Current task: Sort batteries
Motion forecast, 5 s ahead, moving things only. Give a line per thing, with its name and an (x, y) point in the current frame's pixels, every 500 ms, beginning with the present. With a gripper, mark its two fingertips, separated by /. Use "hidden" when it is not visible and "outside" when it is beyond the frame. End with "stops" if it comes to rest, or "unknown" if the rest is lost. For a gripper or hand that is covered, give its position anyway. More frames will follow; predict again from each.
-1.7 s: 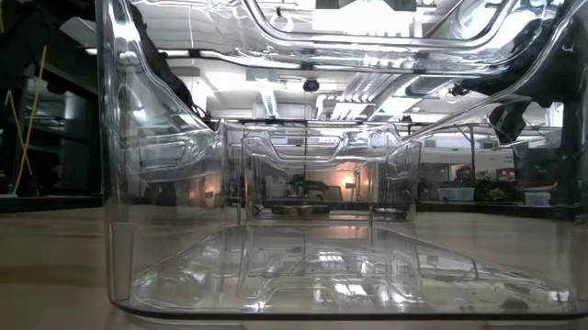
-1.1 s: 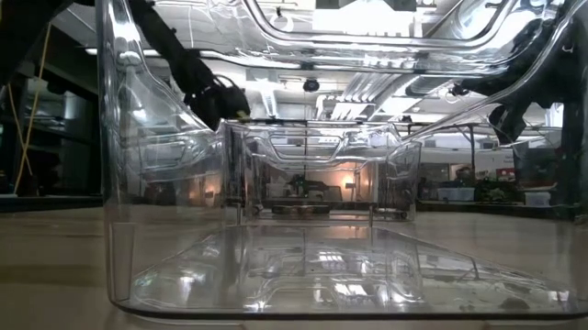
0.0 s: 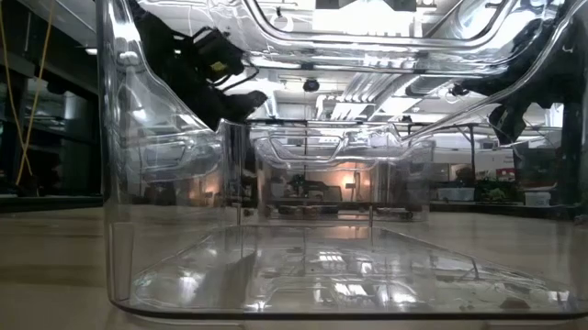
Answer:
clear plastic bin: (344, 180) (353, 180) (363, 180) (371, 181) stops
robot's left gripper: (264, 166)/(264, 166) (241, 188)/(250, 185) (247, 215)/(262, 209) (223, 203)/(224, 203) (297, 108)/(297, 108) (263, 69)/(267, 64) (216, 51)/(220, 42) (223, 46)/(227, 37) (225, 42)/(229, 32) (228, 34)/(231, 23) (227, 39)/(230, 29)
robot's right gripper: (464, 87)/(464, 87) (464, 87)/(464, 87) (464, 87)/(464, 87) (464, 87)/(464, 87) (464, 87)/(464, 87) (464, 88)/(464, 88) (457, 61)/(457, 61) (426, 61)/(426, 61) (384, 159)/(393, 160) (384, 206)/(400, 206) (386, 215)/(392, 215)

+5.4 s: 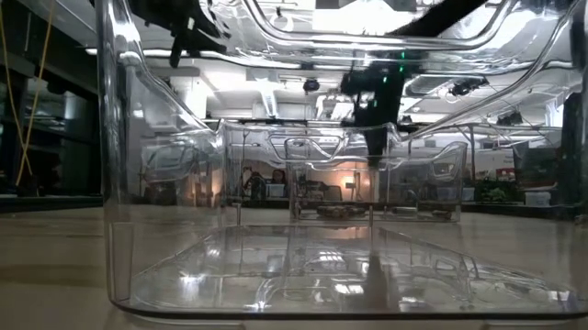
silver and black battery: hidden hidden hidden hidden hidden hidden hidden hidden hidden (237, 135) (290, 60)
robot's left gripper: (229, 42)/(233, 33) (245, 115)/(250, 110) (232, 162)/(236, 162) (239, 196)/(239, 196) (231, 203)/(231, 203) (233, 162)/(233, 162) (220, 185)/(220, 185) (212, 197)/(217, 198) (209, 213)/(212, 213) (231, 126)/(232, 126) (295, 36)/(294, 35)
robot's right gripper: (376, 162)/(376, 162) (358, 117)/(359, 118) (386, 124)/(397, 126) (391, 116)/(403, 118) (400, 80)/(414, 84) (403, 74)/(416, 78) (402, 75)/(414, 79) (401, 74)/(413, 78) (397, 72)/(409, 77) stops

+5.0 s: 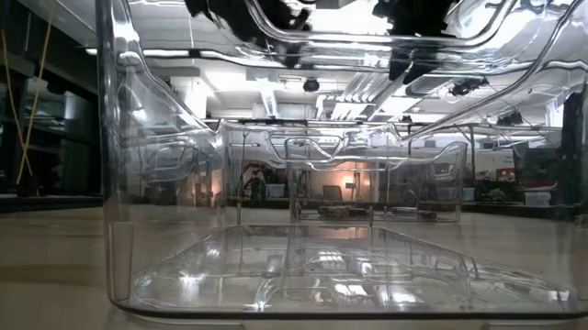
clear plastic bin: (375, 181) (375, 181) (369, 180) (354, 180) (326, 179) (305, 179) stops
silver and black battery: (290, 60) (304, 162) (311, 224) (311, 224) (311, 224) (311, 224) (311, 224) (311, 224) (311, 224) stops
silver and black battery: (403, 211) (403, 211) (403, 211) (403, 211) (403, 211) (403, 211) (414, 183) (428, 120) (419, 112) (423, 234) (456, 277)
robot's left gripper: (295, 36)/(294, 35) (302, 44)/(292, 35) (267, 92)/(252, 71) (242, 69)/(240, 60) (206, 85)/(206, 79) (208, 76)/(209, 69) (215, 58)/(215, 51) (217, 61)/(217, 55) (214, 71)/(214, 65) (226, 38)/(226, 29) outside
robot's right gripper: (395, 76)/(407, 80) (394, 77)/(406, 81) (438, 95)/(450, 98) (458, 166)/(468, 166) (397, 165)/(404, 166) (395, 212)/(408, 211) (434, 199)/(437, 198) (373, 73)/(376, 77) (337, 47)/(342, 60) (437, 88)/(423, 115) outside

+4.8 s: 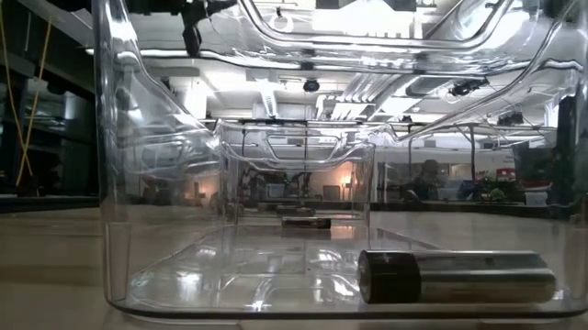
robot's right gripper: outside outside outside outside (366, 46)/(368, 52) (442, 99)/(453, 101) outside outside outside outside (571, 233)/(571, 233)

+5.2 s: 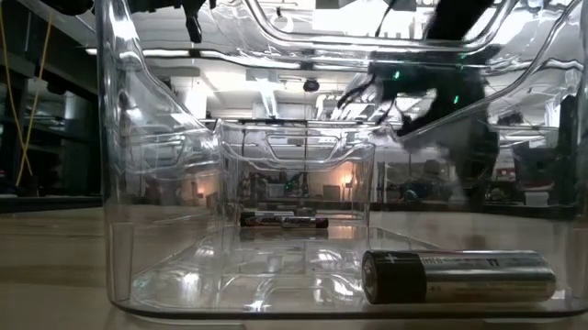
silver and black battery: (474, 205) (401, 65) (252, 194) (216, 230) stops
robot's right gripper: (475, 206)/(475, 206) (331, 20)/(331, 21) (376, 52)/(389, 84) outside outside outside outside outside outside outside outside

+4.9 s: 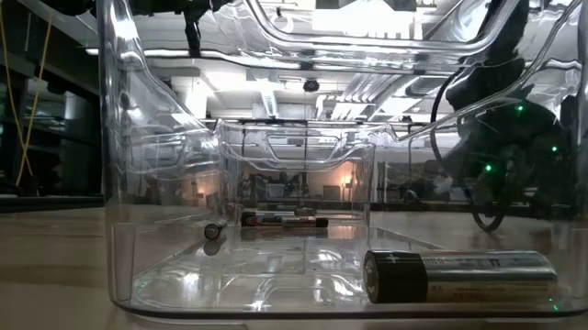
robot's left gripper: outside outside outside outside (235, 0)/outside (131, 159)/(136, 156) (102, 213)/(110, 212) (91, 186)/(92, 186) (39, 203)/(39, 203) (50, 191)/(50, 191) (39, 205)/(39, 205)
robot's right gripper: outside outside outside outside (504, 187)/(504, 187) (400, 135)/(400, 135) (396, 133)/(396, 133) (394, 133)/(394, 133) stops

